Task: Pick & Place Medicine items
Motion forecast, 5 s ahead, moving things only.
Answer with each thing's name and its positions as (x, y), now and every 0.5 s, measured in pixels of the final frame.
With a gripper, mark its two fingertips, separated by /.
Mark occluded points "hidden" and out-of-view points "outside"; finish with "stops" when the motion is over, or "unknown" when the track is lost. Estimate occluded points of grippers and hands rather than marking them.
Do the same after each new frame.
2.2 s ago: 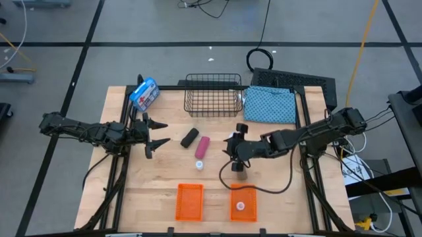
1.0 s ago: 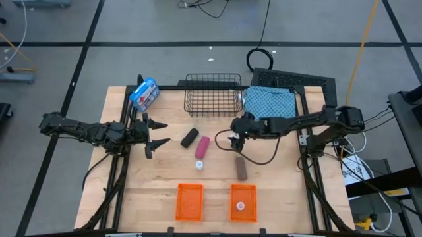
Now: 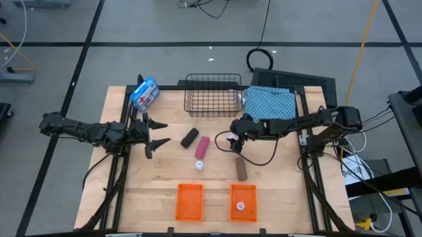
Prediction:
small white medicine bottle: (233, 137) (233, 137) (233, 137) (233, 137) (233, 137) (233, 136) (233, 138) (233, 153) (237, 172) (244, 186) (248, 194)
robot's right gripper: (226, 137)/(231, 126) (228, 139)/(233, 128) (228, 140)/(233, 130) (229, 140)/(233, 130) (229, 138)/(232, 132) (230, 137)/(232, 133) (229, 139)/(231, 134) (230, 154)/(231, 148) (237, 174)/(236, 168) (244, 189)/(243, 183) (250, 198)/(248, 191)

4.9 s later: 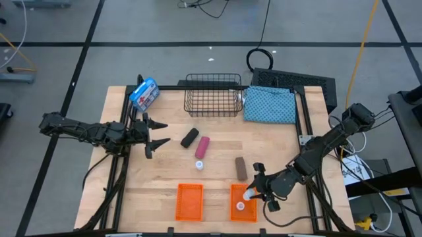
robot's right gripper: (250, 197)/(248, 191) (248, 197)/(246, 191) (247, 197)/(245, 191) (247, 196)/(246, 190) (249, 196)/(247, 190) (246, 196)/(244, 190) (246, 198)/(244, 192) (247, 199)/(244, 191) (247, 199)/(244, 191) (237, 186)/(237, 178) (226, 171)/(226, 163)

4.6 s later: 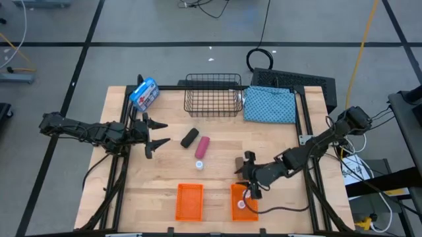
small white medicine bottle: (199, 165) (199, 165) (199, 165) (199, 165) (199, 165) (199, 165) (202, 164) (208, 163) (213, 161) (216, 158) (216, 157)
robot's left gripper: (169, 126)/(171, 139) (169, 126)/(171, 139) (179, 142)/(179, 154) (183, 155)/(184, 167) (192, 160)/(192, 172) (202, 162)/(201, 174) (202, 161)/(202, 170) (204, 160)/(204, 168) (217, 159)/(217, 166) (219, 155)/(220, 162) (219, 156)/(219, 162)
robot's right gripper: (235, 182)/(235, 174) (226, 170)/(226, 163) (227, 172)/(226, 166) (227, 173)/(226, 168) (227, 172)/(226, 168) (227, 172)/(227, 168) (227, 172)/(227, 168) (227, 172)/(227, 168) (226, 170)/(226, 166) (224, 161)/(224, 157) (217, 163)/(218, 153)

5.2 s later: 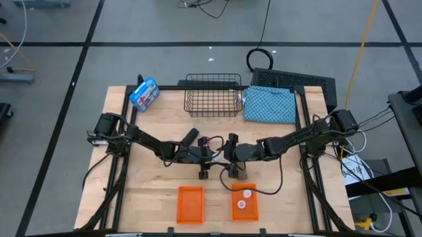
small white medicine bottle: (216, 157) (216, 157) (216, 157) (216, 157) hidden hidden (213, 159) (213, 159) (214, 159) (216, 161) (225, 172)
robot's right gripper: (216, 162)/(216, 150) (213, 162)/(214, 151) (215, 160)/(215, 152) (217, 160)/(216, 149) (215, 162)/(214, 151) (215, 160)/(214, 153) (213, 163)/(212, 155) (213, 162)/(212, 153) (212, 161)/(212, 155) (218, 161)/(217, 155) (233, 186)/(231, 180)

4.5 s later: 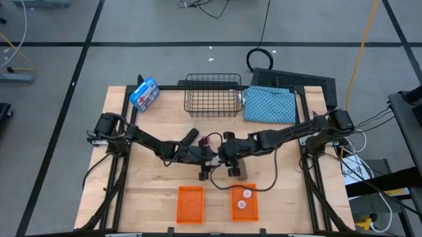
small white medicine bottle: (216, 161) (225, 172) (234, 183) (240, 191) stops
robot's left gripper: (219, 156)/(220, 166) (220, 155)/(220, 165) (220, 155)/(220, 165) (220, 155)/(220, 165) (220, 156)/(220, 165) (220, 155)/(220, 165) (220, 155)/(220, 165) (217, 147)/(217, 157) (212, 142)/(213, 152) stops
robot's right gripper: (218, 161)/(217, 155) (233, 186)/(231, 180) (237, 195)/(234, 189) (239, 195)/(237, 189) (240, 194)/(237, 188) (241, 196)/(238, 189) (241, 196)/(238, 189) (239, 192)/(237, 185) (231, 174)/(231, 167) (239, 169)/(239, 161) (234, 144)/(236, 137)

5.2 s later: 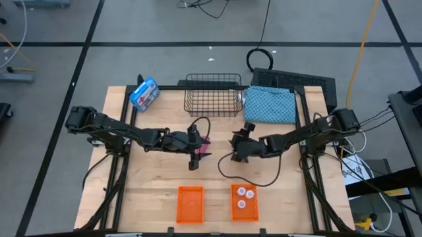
brown bandage roll: hidden hidden (241, 151) (241, 140) (213, 174) (211, 174) (210, 174) (209, 174) (208, 174) (205, 172) (201, 170)
robot's left gripper: (211, 143)/(211, 153) (210, 143)/(211, 153) (211, 145)/(212, 155) (215, 147)/(216, 157) (215, 147)/(216, 157) (208, 160)/(206, 169) (210, 170)/(205, 179) (211, 172)/(206, 181) (208, 173)/(202, 181) (209, 170)/(204, 178) (207, 167)/(206, 170)
robot's right gripper: (229, 138)/(232, 132) (231, 157)/(233, 149) (240, 159)/(243, 151) (242, 147)/(247, 141) (247, 154)/(252, 147) (233, 151)/(237, 143) stops

